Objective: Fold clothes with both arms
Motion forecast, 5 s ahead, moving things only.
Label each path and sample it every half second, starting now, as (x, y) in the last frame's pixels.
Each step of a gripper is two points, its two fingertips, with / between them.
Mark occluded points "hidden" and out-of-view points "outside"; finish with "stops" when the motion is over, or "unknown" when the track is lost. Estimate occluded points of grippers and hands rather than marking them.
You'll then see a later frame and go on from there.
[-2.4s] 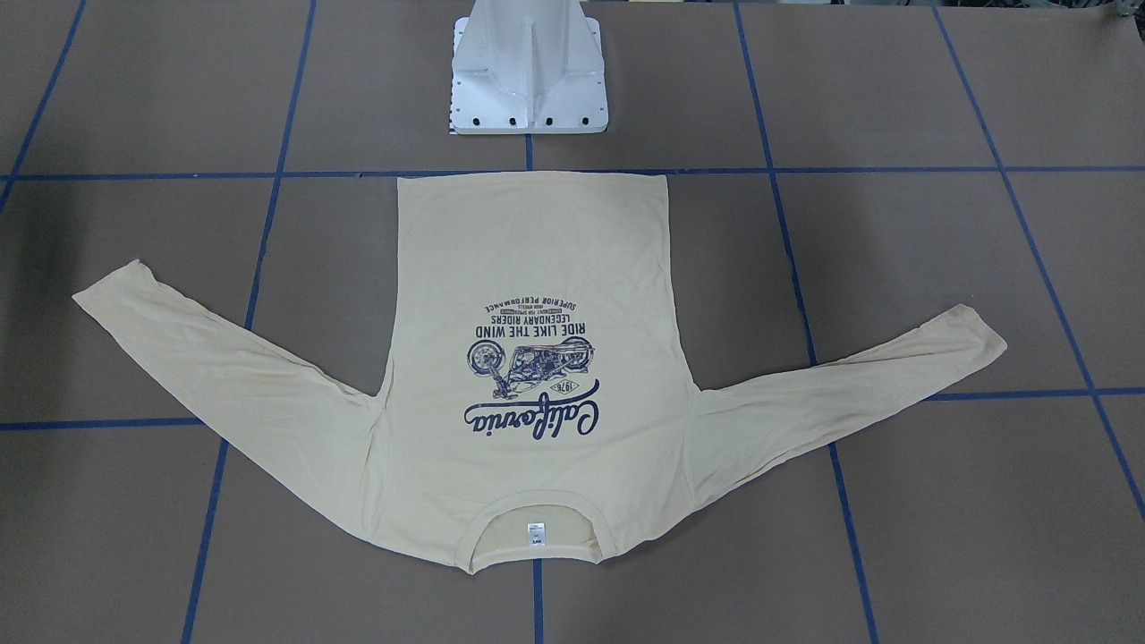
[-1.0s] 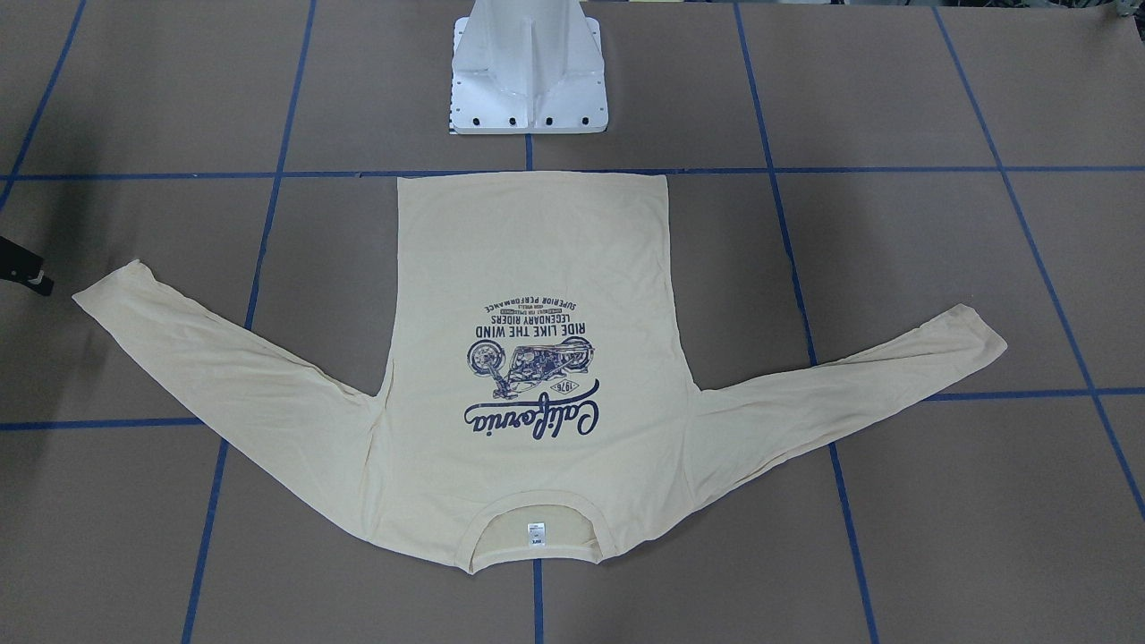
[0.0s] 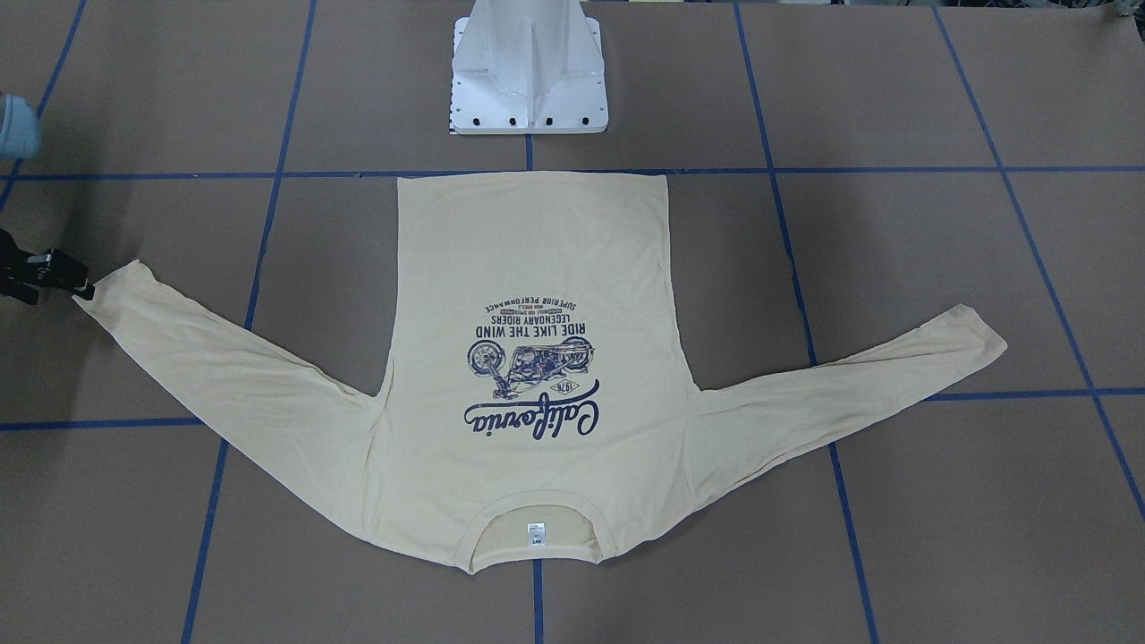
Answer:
robot's right gripper: (92, 294)/(37, 299) (95, 299)/(61, 302) (82, 301)/(82, 301) (98, 282)/(98, 282) (86, 286)/(86, 286) (94, 292)/(58, 290) (97, 298)/(59, 297) (98, 302)/(63, 301) (88, 305)/(80, 305) (93, 303)/(93, 303) (118, 295)/(118, 295)

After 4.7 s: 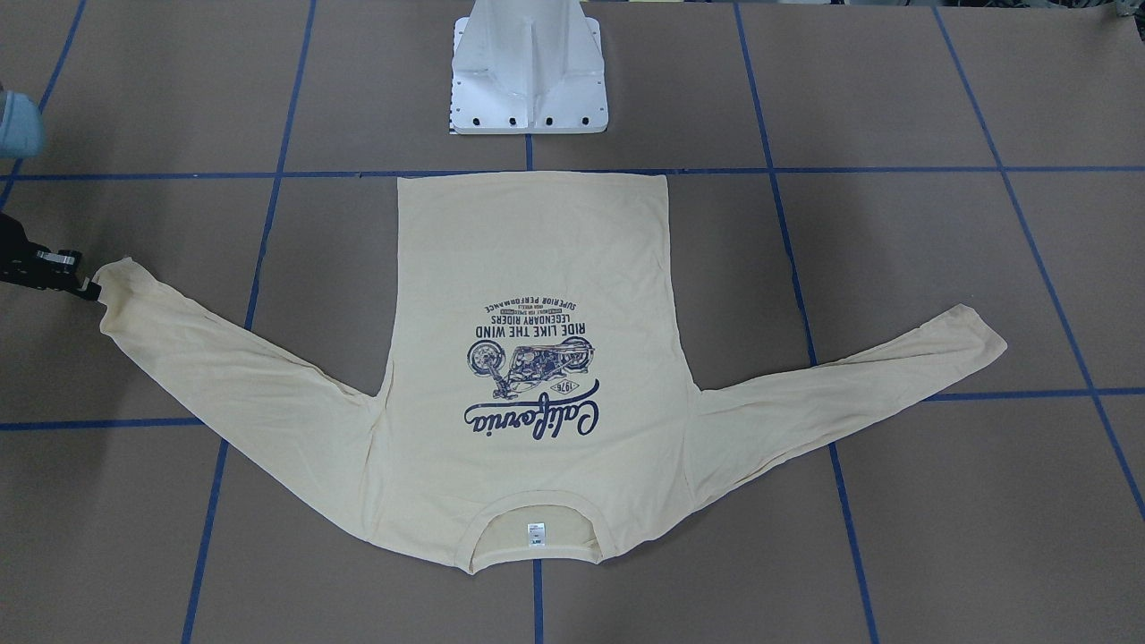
cream long-sleeve printed shirt: (531, 385) (539, 386) (548, 388) (556, 388) (564, 388) stops
robot's left gripper: outside outside outside outside outside outside outside (1101, 294)/(1030, 272) (1090, 351)/(1030, 335) (1070, 359)/(1033, 350) (1040, 356)/(1008, 347)
robot's right gripper: (98, 296)/(98, 296) (172, 315)/(172, 315) (303, 370)/(303, 370) (518, 397)/(517, 397) (667, 383)/(667, 383) (718, 368)/(710, 369) (763, 373)/(699, 378) (561, 353)/(487, 353) (331, 328)/(260, 324) (278, 315)/(208, 310) (273, 315)/(204, 309)

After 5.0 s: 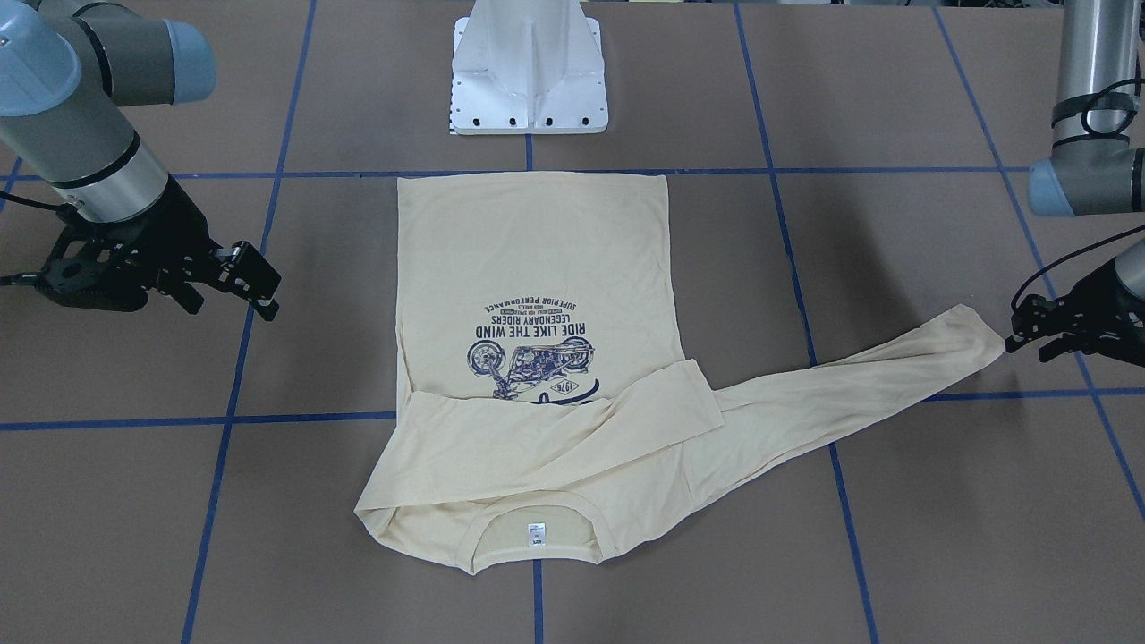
cream long-sleeve printed shirt: (571, 388) (571, 388) (571, 388) (571, 388) (567, 388) (560, 386) (553, 385) (548, 384) stops
robot's left gripper: (1039, 356)/(1007, 347) (1023, 354)/(993, 345) (1012, 352)/(984, 343) (1007, 350)/(987, 344) (982, 338)/(982, 338) (909, 314)/(908, 314) (700, 311)/(700, 311) (540, 328)/(540, 328) (462, 367)/(462, 367) (436, 398)/(435, 398) (414, 418)/(391, 419)
robot's right gripper: (273, 315)/(203, 309) (270, 316)/(200, 309) (269, 316)/(200, 310) (269, 316)/(200, 309) (264, 308)/(195, 302) (222, 296)/(151, 292) (180, 299)/(107, 294) (155, 303)/(81, 297) (146, 306)/(72, 299) stops

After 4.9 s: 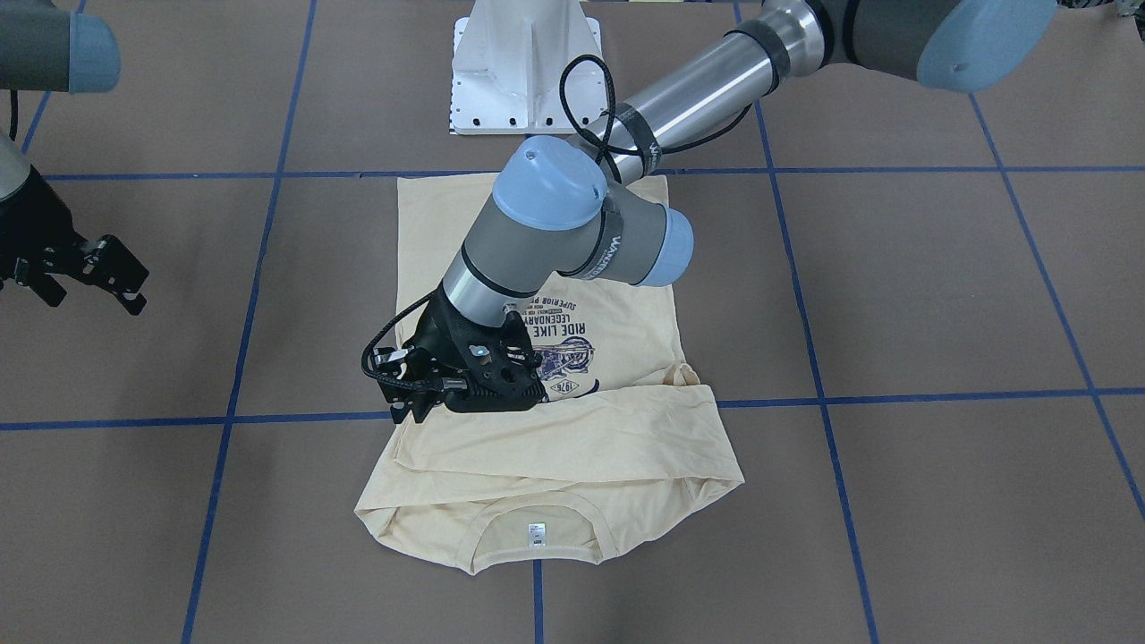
robot's left gripper: (413, 415)/(403, 416) (429, 407)/(374, 408) (534, 349)/(487, 343) (666, 328)/(622, 317) (690, 323)/(646, 312) (688, 322)/(644, 311) (688, 323)/(644, 312) (688, 323)/(645, 312) (690, 324)/(646, 313) (692, 323)/(649, 313) (689, 271)/(651, 269)
robot's right gripper: (139, 309)/(65, 302) (162, 307)/(90, 298) (358, 272)/(301, 257) (427, 204)/(381, 185) (423, 205)/(385, 182) (418, 202)/(386, 181) (419, 198)/(388, 178) (419, 195)/(391, 176) (414, 191)/(398, 181) (398, 174)/(398, 174) (390, 159)/(390, 159)

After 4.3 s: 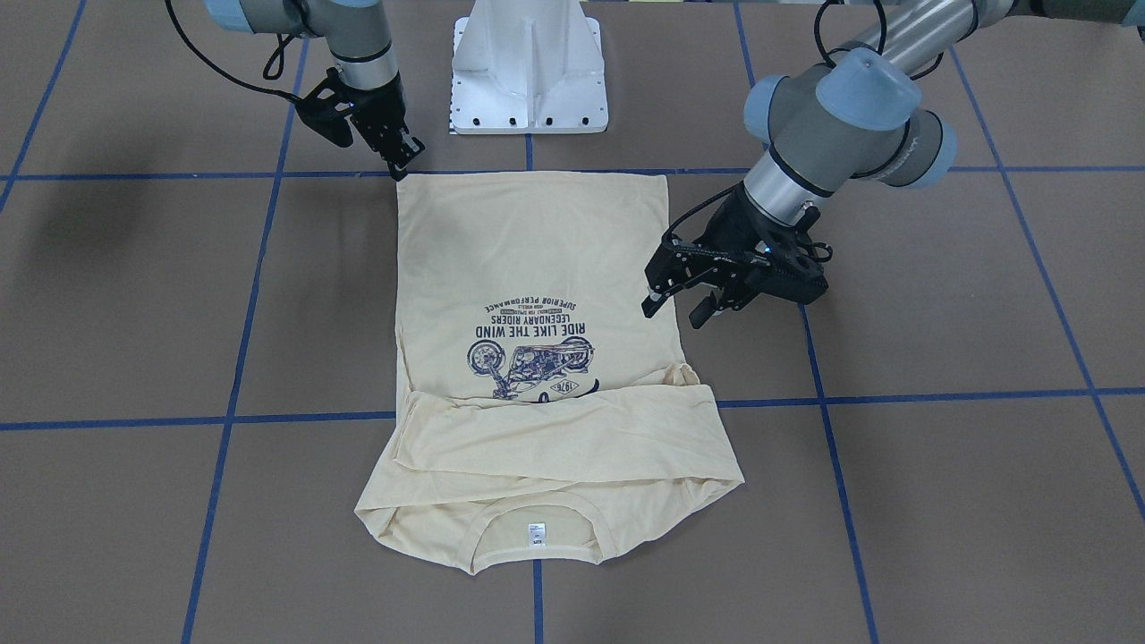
cream long-sleeve printed shirt: (542, 383) (541, 381) (539, 379) (538, 377) (538, 377) (538, 377) (538, 377) (538, 377) (537, 368) (533, 347) (535, 357)
robot's left gripper: (691, 324)/(647, 313) (690, 299)/(651, 296) (685, 195)/(652, 199) (668, 161)/(641, 167) (663, 163)/(638, 168) (667, 170)/(643, 176) (662, 173)/(641, 178) (658, 177)/(639, 181) (650, 175)/(649, 176) (639, 120)/(638, 121) (623, 84)/(622, 84)
robot's right gripper: (400, 178)/(400, 178) (395, 164)/(395, 164) (386, 157)/(386, 157) (386, 157)/(386, 157) (386, 157)/(386, 157) (386, 157)/(386, 157) (386, 156)/(386, 156) (386, 155)/(386, 155) (385, 155)/(385, 155) (387, 138)/(387, 138) (375, 115)/(375, 115)

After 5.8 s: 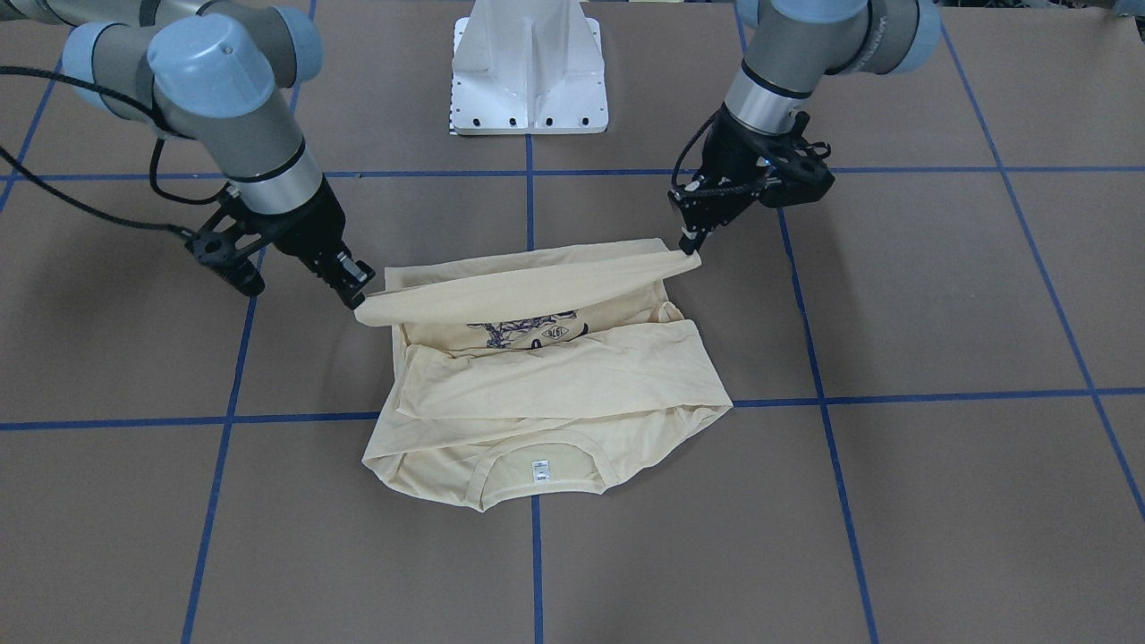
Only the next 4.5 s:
cream long-sleeve printed shirt: (538, 372) (540, 381) (542, 389) (544, 396) stops
robot's left gripper: (687, 251)/(686, 251) (735, 312)/(735, 312) (739, 380)/(739, 380) (738, 427)/(737, 427) (741, 449)/(740, 450) (746, 450)/(735, 454) (751, 446)/(733, 451) (762, 411)/(741, 414) stops
robot's right gripper: (357, 303)/(357, 303) (316, 420)/(316, 420) (342, 495)/(342, 495) (366, 504)/(366, 504) (368, 506)/(368, 506) (394, 518)/(358, 497) (399, 485)/(343, 449) (355, 382)/(322, 342) (394, 348)/(371, 310) (406, 334)/(383, 299)

